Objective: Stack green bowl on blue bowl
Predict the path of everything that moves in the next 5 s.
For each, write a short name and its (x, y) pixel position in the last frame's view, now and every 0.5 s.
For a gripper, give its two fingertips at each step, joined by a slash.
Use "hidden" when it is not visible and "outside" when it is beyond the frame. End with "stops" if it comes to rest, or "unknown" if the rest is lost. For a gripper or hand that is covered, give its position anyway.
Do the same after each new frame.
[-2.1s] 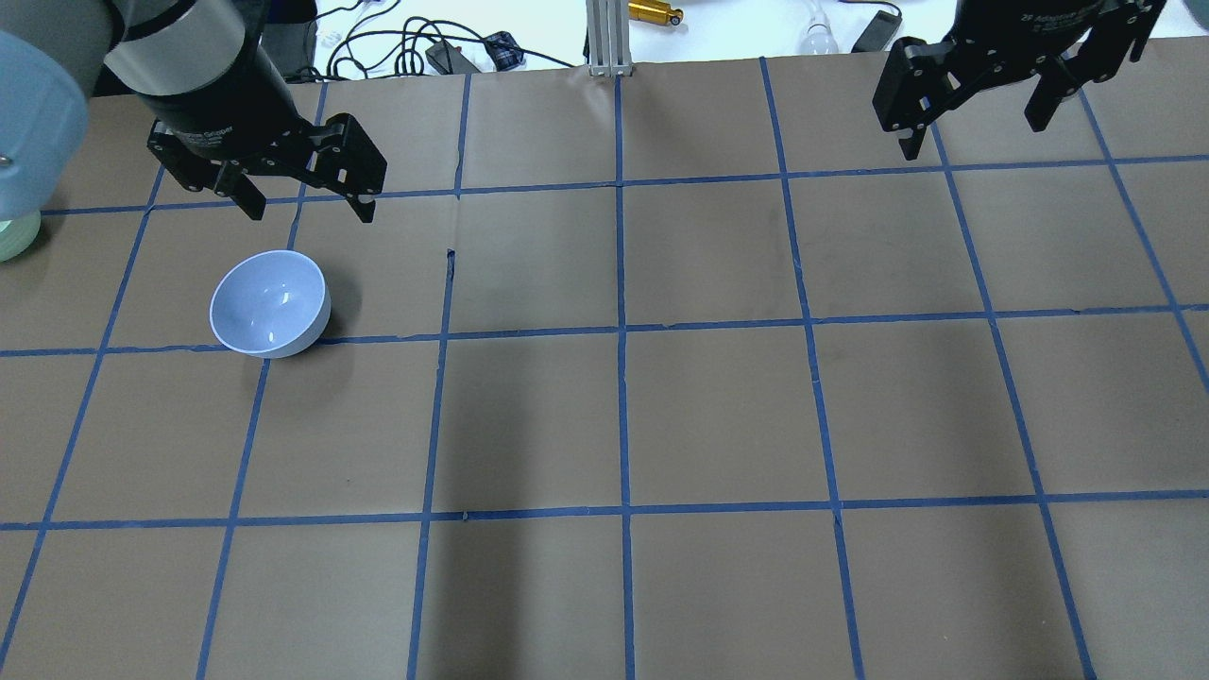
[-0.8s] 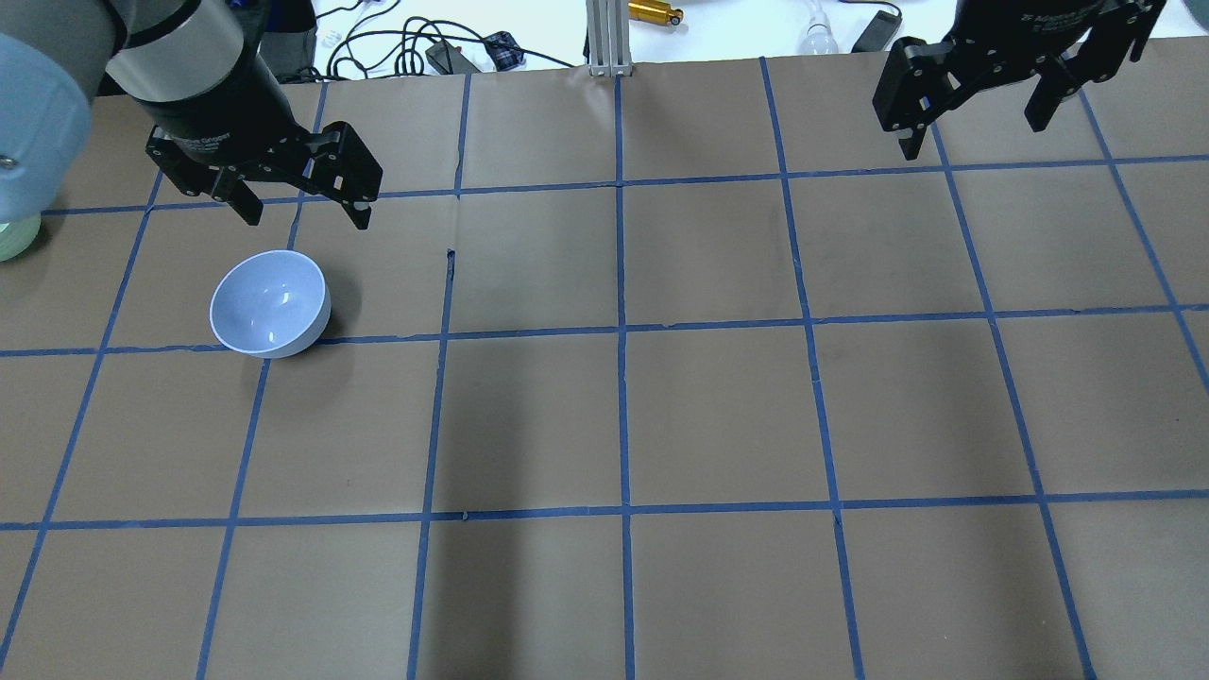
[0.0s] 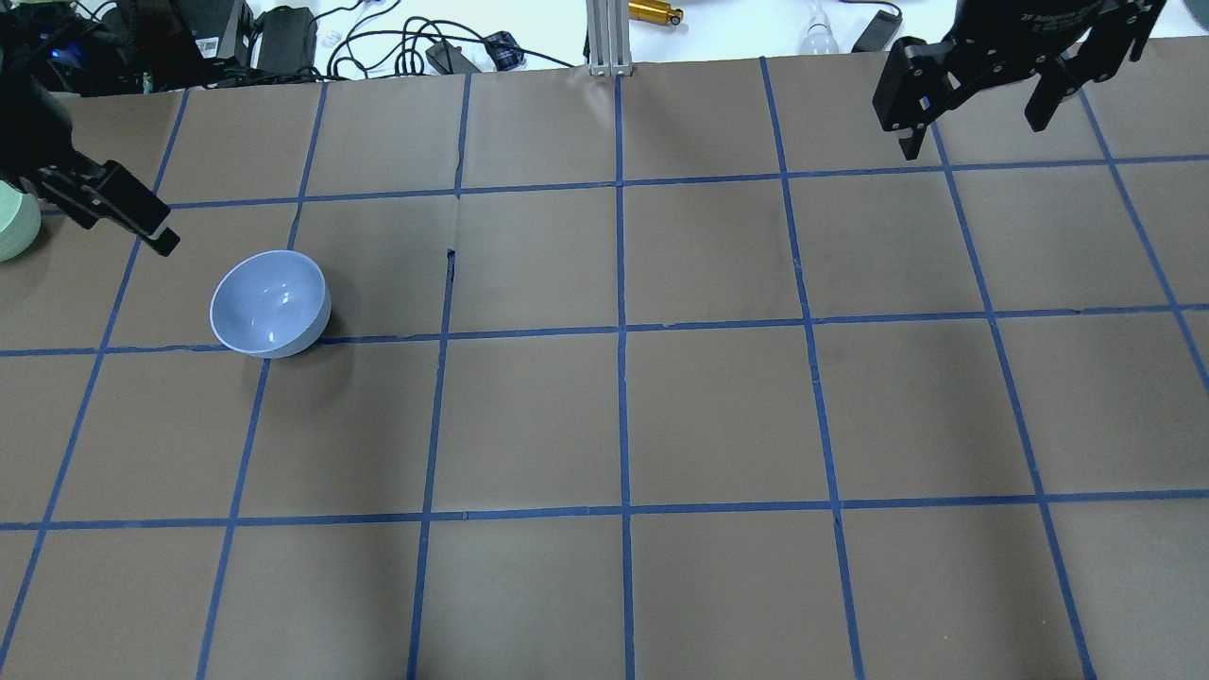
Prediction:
robot's left gripper: (95, 224)/(167, 248) (10, 224)/(52, 263) outside outside outside outside outside outside outside outside outside

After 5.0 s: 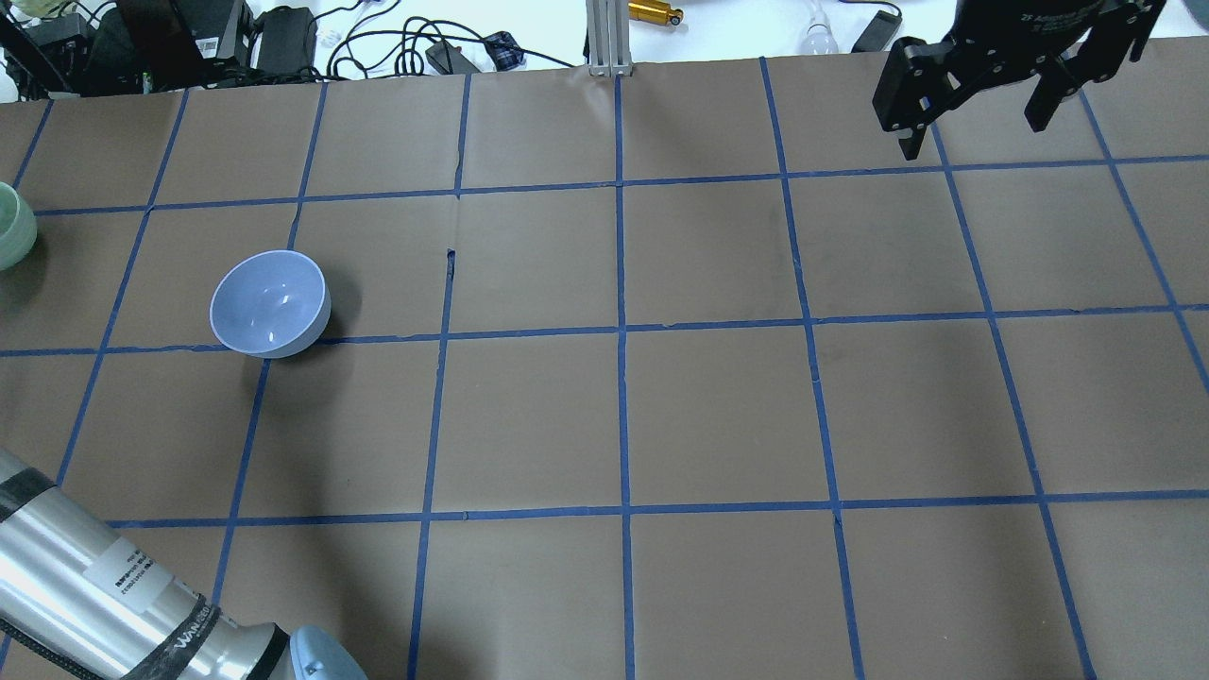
green bowl: (4, 225) (4, 225) (4, 225) (2, 220) (20, 207) (78, 188) (137, 178) (195, 229) (232, 269) (256, 292) (266, 300)
robot's left gripper: outside outside outside outside outside (18, 204)/(17, 207) (111, 233)/(110, 236) (188, 293)/(188, 296) (220, 330)/(220, 333) (233, 334)/(232, 339) (234, 308)/(228, 357)

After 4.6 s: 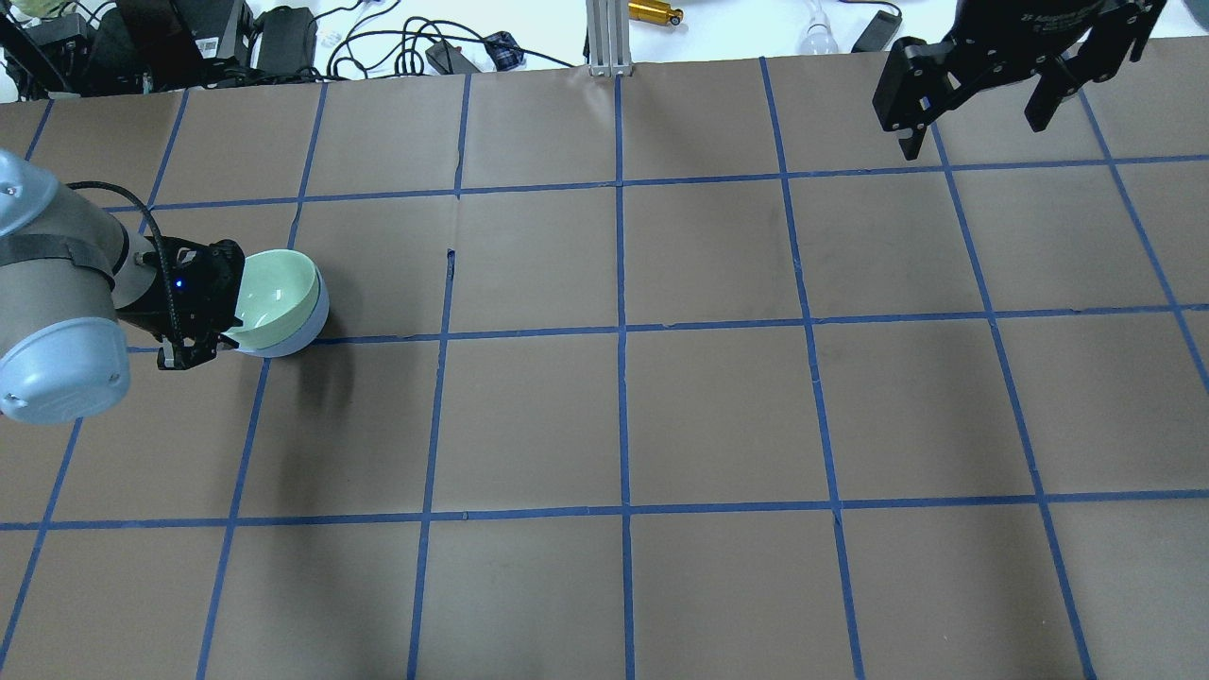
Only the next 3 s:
robot's left gripper: (235, 331)/(233, 341) (233, 294)/(229, 359) (240, 257)/(254, 325) (244, 213)/(277, 275) (260, 226)/(327, 267) (277, 251)/(366, 265) (257, 266)/(359, 261)

